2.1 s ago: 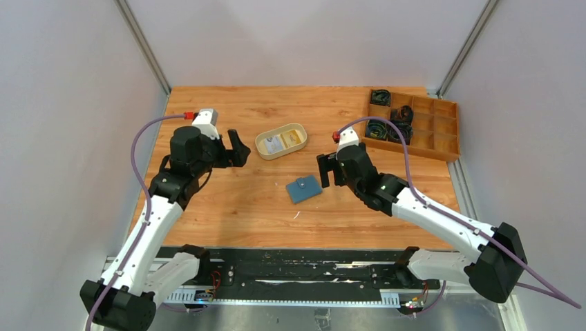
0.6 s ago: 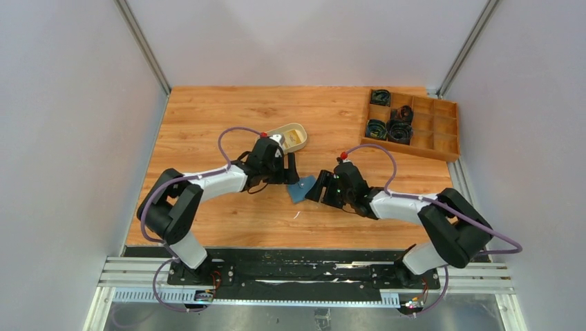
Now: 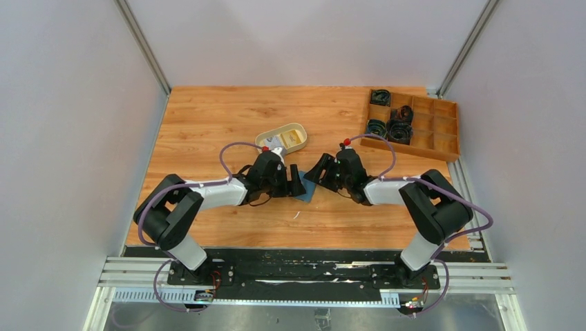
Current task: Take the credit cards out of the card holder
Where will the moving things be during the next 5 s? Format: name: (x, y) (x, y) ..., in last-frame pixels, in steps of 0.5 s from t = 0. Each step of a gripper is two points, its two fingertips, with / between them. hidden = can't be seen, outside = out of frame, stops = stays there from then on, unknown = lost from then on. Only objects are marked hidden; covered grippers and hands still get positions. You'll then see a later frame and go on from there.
blue card holder: (304, 187) (303, 186) (303, 186) (304, 186) (305, 186) (306, 187) (304, 190) (302, 192) (298, 194) (293, 195) (289, 194)
robot's left gripper: (288, 192)/(305, 191) (281, 185)/(299, 183) (291, 175)/(305, 176) (291, 182)/(301, 183) (296, 185)/(306, 186) (301, 185)/(301, 185) (292, 193)/(294, 194) (281, 195)/(289, 195) (277, 198)/(278, 198) (276, 199)/(277, 199) (264, 200)/(283, 197)
robot's right gripper: (305, 176)/(317, 181) (311, 184)/(323, 189) (312, 185)/(325, 191) (312, 186)/(324, 191) (311, 186)/(323, 191) (311, 186)/(323, 192) (311, 186)/(323, 192) (308, 187)/(326, 181) (305, 198)/(322, 191) (302, 209)/(318, 200) (302, 208)/(318, 199)

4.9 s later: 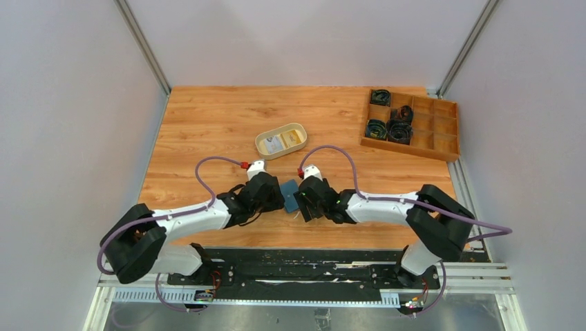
blue card holder: (290, 196) (286, 188) (282, 184) (279, 183) (278, 185) stops
robot's left gripper: (270, 201)/(284, 198) (251, 186)/(270, 182) (253, 179)/(270, 176) (245, 181)/(261, 177) (246, 194)/(262, 189) (258, 204)/(275, 200) (264, 195)/(282, 195) (269, 193)/(287, 195) (269, 192)/(284, 194) (281, 193)/(282, 194) (274, 191)/(279, 192)
robot's right gripper: (305, 211)/(321, 202) (298, 197)/(315, 189) (298, 190)/(315, 183) (296, 183)/(312, 177) (288, 172)/(304, 166) (280, 168)/(295, 161) (305, 173)/(322, 168) (311, 180)/(328, 176) (314, 184)/(330, 180) (313, 183)/(329, 179) (296, 186)/(312, 182)

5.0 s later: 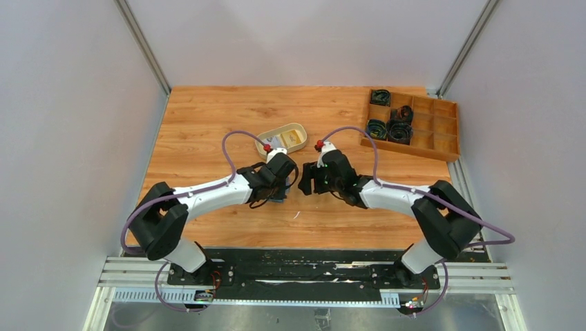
blue card holder: (277, 187) (276, 187) (277, 187) (291, 185) (304, 185) (320, 185) (319, 185) (315, 185) stops
robot's left gripper: (277, 191)/(280, 192) (255, 188)/(264, 188) (254, 189)/(263, 189) (260, 189)/(270, 189) (264, 191)/(274, 190) (269, 193)/(278, 192) (296, 181)/(303, 179) (293, 183)/(300, 180) (285, 184)/(292, 182) (285, 188)/(292, 185) (287, 192)/(292, 188)
robot's right gripper: (299, 186)/(314, 181) (278, 186)/(292, 181) (289, 183)/(289, 183) (294, 165)/(294, 165) (320, 176)/(320, 176) (349, 185)/(349, 185) (344, 184)/(345, 184) (341, 182)/(341, 182) stops

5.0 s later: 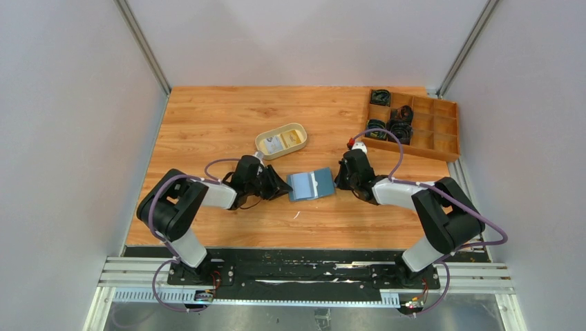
robot's right gripper: (337, 180)/(337, 180) (337, 180)/(337, 180) (336, 181)/(336, 181) (333, 182)/(347, 182) (307, 170)/(330, 165) (292, 175)/(314, 169) (292, 182)/(315, 175) (293, 182)/(315, 172) (295, 181)/(318, 170) (296, 167)/(320, 155) (297, 184)/(317, 182)

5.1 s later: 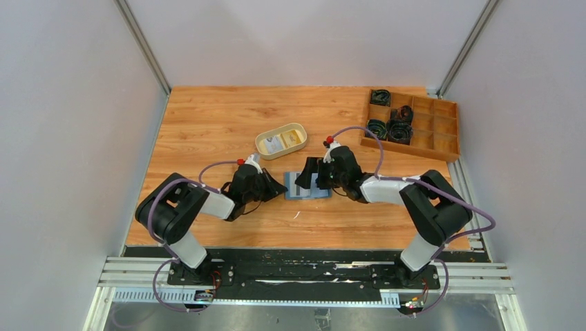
robot's right gripper: (296, 182)/(315, 181) (294, 177)/(306, 182) (300, 186)/(303, 188) (304, 190)/(305, 190) (310, 188)/(310, 188) (310, 186)/(314, 189) (304, 179)/(309, 183) (303, 180)/(305, 182) (307, 185)/(308, 185) (312, 185)/(312, 185) (319, 187)/(319, 187)

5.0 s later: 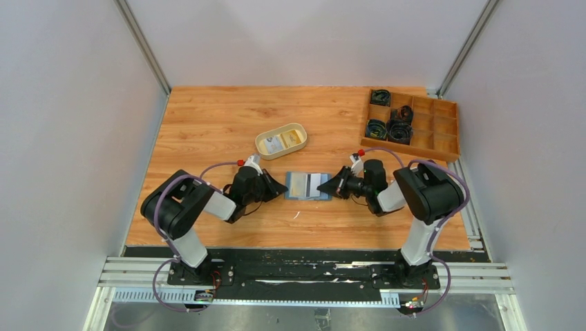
blue card holder: (309, 186) (297, 190) (287, 191) stops
white card with black stripe: (313, 185) (308, 154) (281, 133) (274, 140) (274, 143) (274, 146) hidden hidden hidden (274, 144) (274, 144)
robot's left gripper: (287, 188)/(287, 188) (274, 195)/(274, 195) (265, 197)/(265, 197) (265, 198)/(265, 198) (266, 197)/(266, 197) stops
robot's right gripper: (318, 188)/(318, 188) (316, 148)/(316, 148) (285, 134)/(285, 134) (277, 142)/(277, 142) (278, 147)/(278, 147) (274, 140)/(284, 140) (269, 175)/(285, 166) (276, 195)/(292, 186) (272, 195)/(291, 186) (276, 194)/(295, 183) (279, 193)/(299, 178)

